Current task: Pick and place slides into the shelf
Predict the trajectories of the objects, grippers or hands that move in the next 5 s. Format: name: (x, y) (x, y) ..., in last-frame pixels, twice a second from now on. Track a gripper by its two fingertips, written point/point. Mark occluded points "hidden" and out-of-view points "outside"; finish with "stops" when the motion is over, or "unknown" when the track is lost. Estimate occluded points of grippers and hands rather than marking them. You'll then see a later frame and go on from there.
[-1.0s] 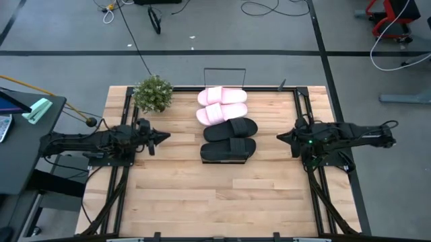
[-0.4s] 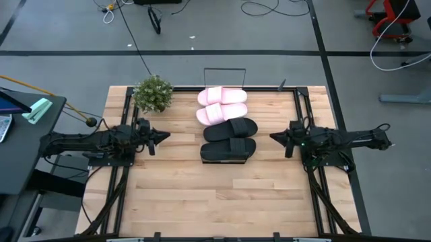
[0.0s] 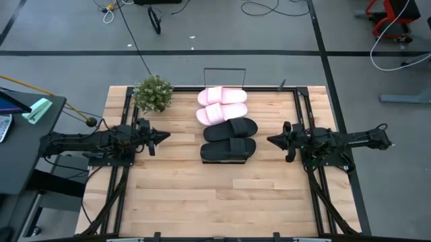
robot's right gripper: (267, 138)/(267, 138) (267, 147)/(267, 147) stops

